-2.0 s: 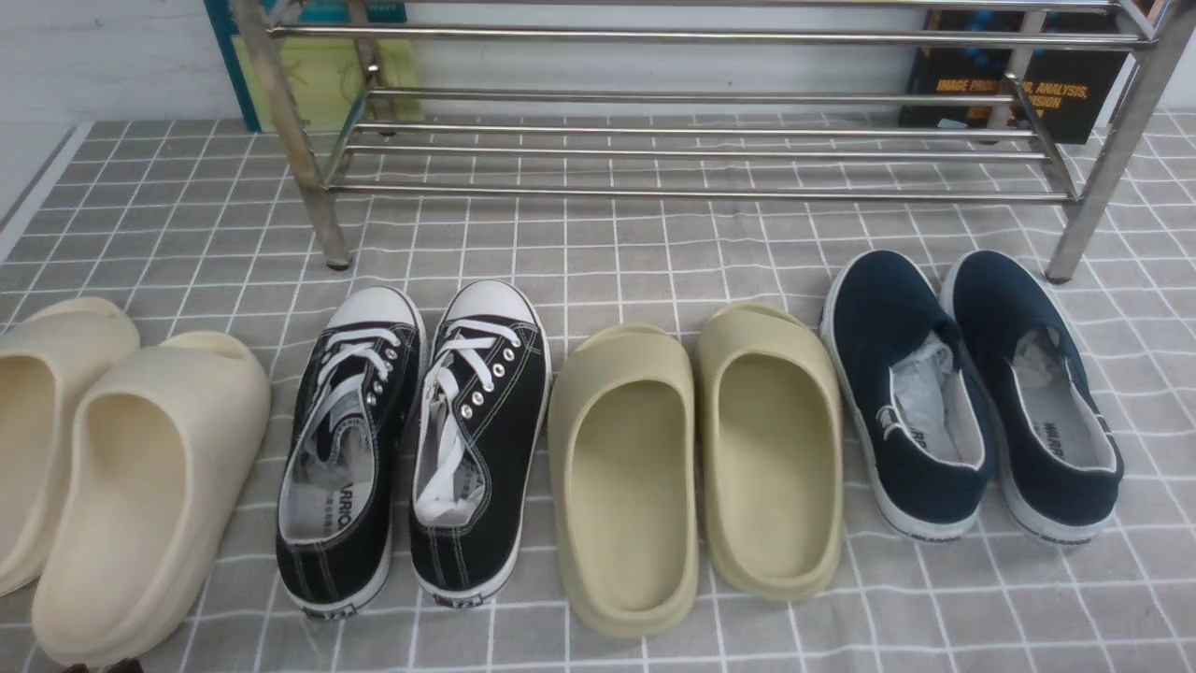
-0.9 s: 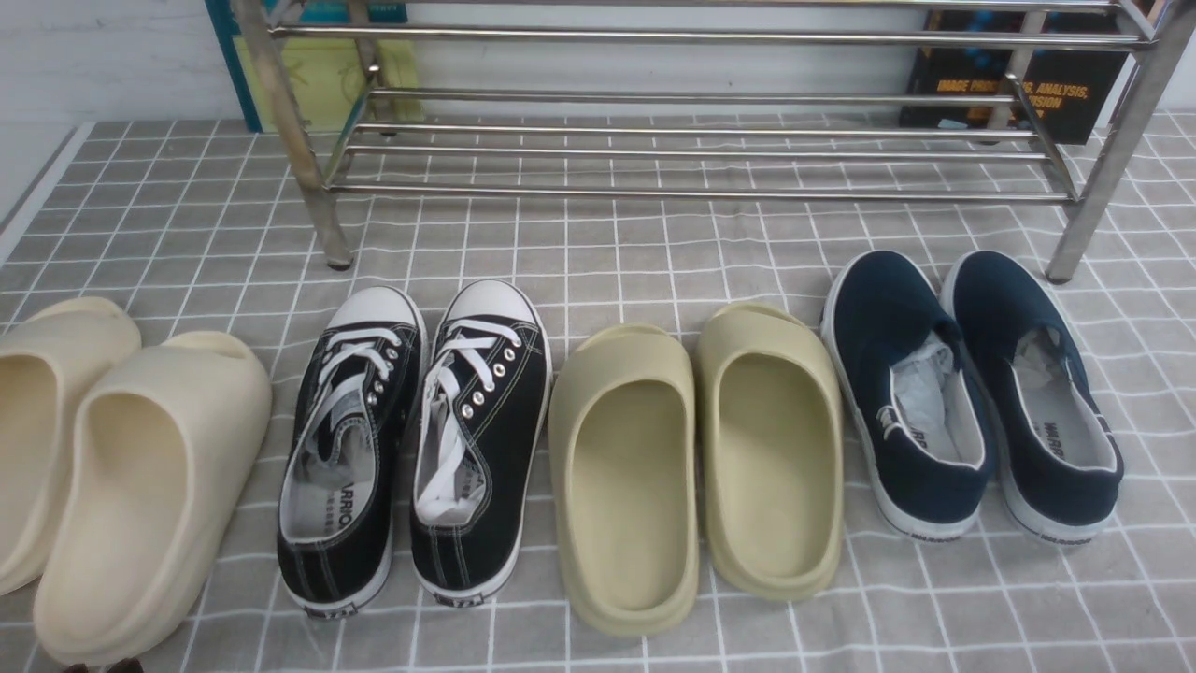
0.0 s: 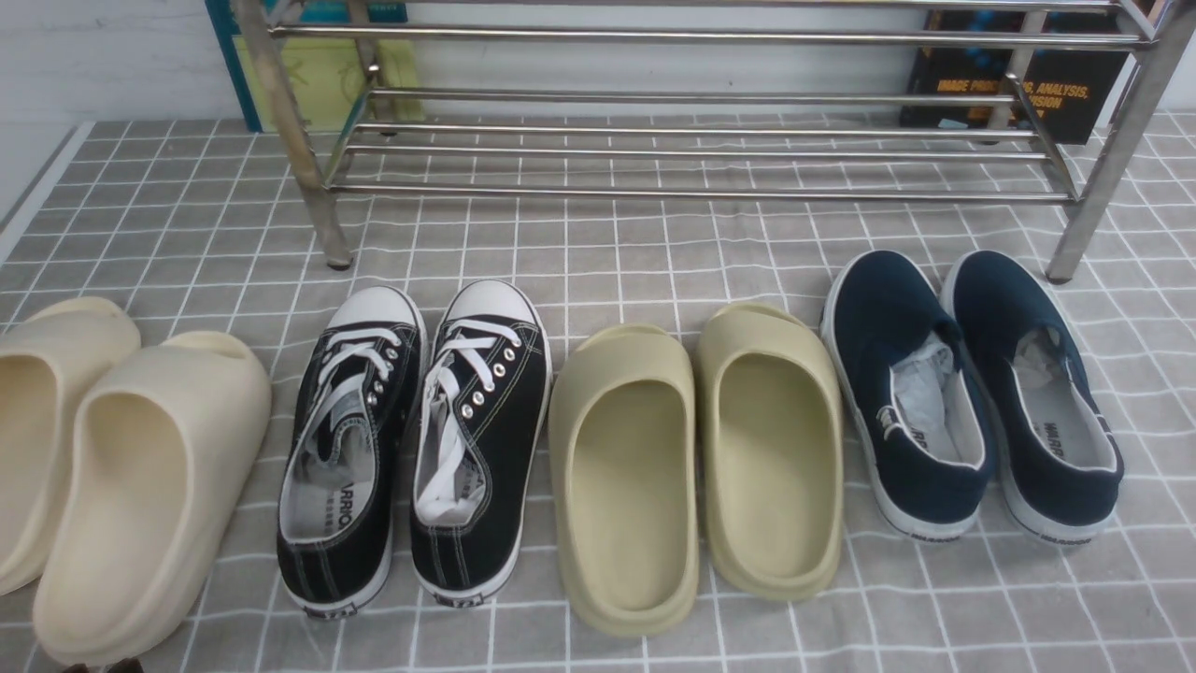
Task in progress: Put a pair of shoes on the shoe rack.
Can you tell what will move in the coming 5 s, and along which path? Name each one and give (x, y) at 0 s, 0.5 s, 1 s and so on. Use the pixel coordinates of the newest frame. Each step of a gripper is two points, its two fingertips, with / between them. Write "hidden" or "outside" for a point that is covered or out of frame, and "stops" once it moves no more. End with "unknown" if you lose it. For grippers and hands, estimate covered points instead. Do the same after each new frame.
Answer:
navy slip-on shoe: (908, 393) (908, 393) (908, 393) (908, 393) (911, 391) (919, 270) (883, 183) (860, 134) (850, 138) stops
navy slip-on shoe: (1033, 393) (1033, 393) (1033, 393) (1033, 393) (1033, 393) (1037, 393) (1039, 393) (1039, 393) (1039, 393) (1039, 393) (1043, 350)
robot's right gripper: outside outside outside (907, 351)/(941, 337) (870, 454)/(905, 435) (920, 321)/(926, 318) (860, 233)/(866, 231) (820, 152)/(848, 145) outside (1023, 356)/(1120, 338) (1013, 467)/(1040, 463)

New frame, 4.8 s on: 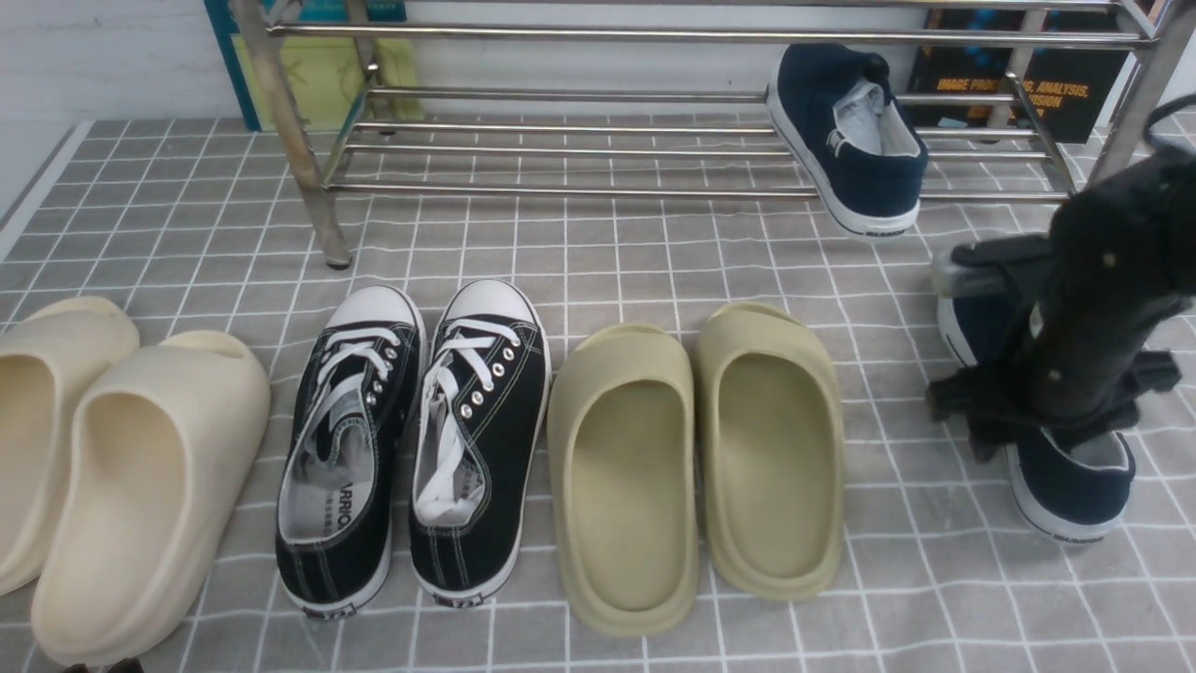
navy slip-on shoe: (1039, 393) (1048, 287) (1009, 172) (975, 146) (961, 138) stops
robot's right gripper: (978, 452)/(1055, 442) (1083, 395)/(1088, 394) (995, 232)/(999, 231) (951, 192)/(955, 191) (930, 186)/(972, 175) (957, 129)/(1029, 115) outside outside outside outside outside

